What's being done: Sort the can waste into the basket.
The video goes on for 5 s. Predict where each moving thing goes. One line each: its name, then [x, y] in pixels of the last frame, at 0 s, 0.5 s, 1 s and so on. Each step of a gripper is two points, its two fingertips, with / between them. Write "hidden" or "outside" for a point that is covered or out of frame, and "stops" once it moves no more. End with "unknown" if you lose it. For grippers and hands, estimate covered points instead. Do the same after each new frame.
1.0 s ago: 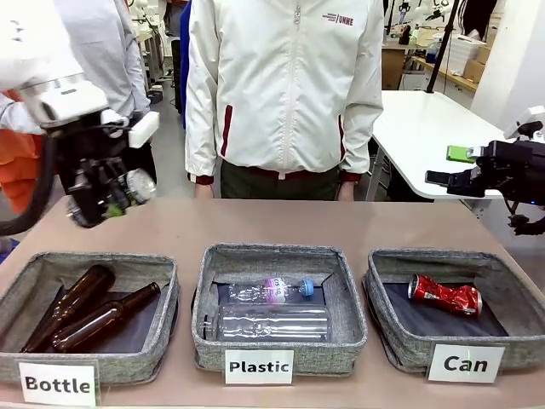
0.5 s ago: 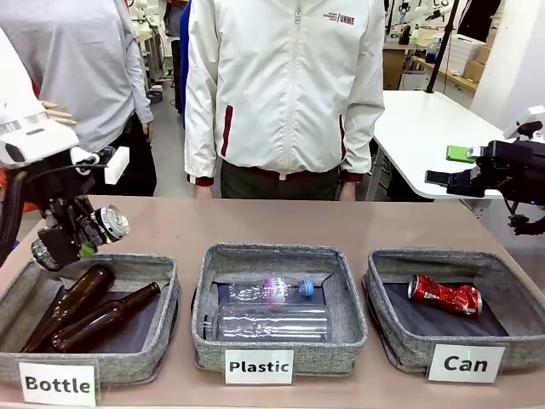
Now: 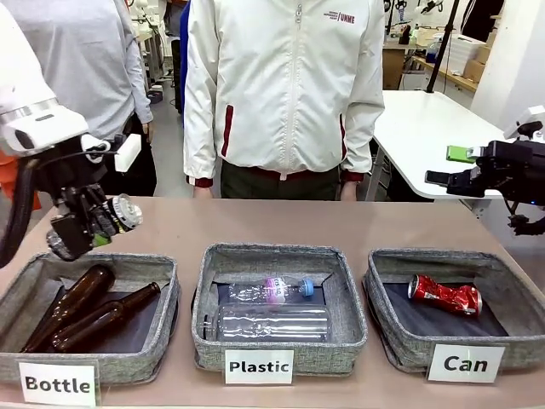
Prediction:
crushed black can: [95, 228] [251, 181] [440, 188] [477, 253] [477, 254] [468, 285] [459, 316] [457, 322] stops
robot's left gripper: [104, 257]/[107, 251] [271, 205]/[270, 202] [452, 210]/[446, 205] [488, 269]/[483, 263] [487, 272]/[481, 264] [490, 277]/[477, 260] [488, 277]/[462, 243] [454, 226]/[425, 197] [289, 194]/[263, 175] [151, 202]/[133, 204] [84, 182]/[83, 208]
robot's right gripper: [426, 176]/[446, 152] [471, 199]/[492, 171] outside outside outside outside outside outside [478, 211]/[485, 178] [409, 210]/[415, 177] [409, 206]/[416, 170]

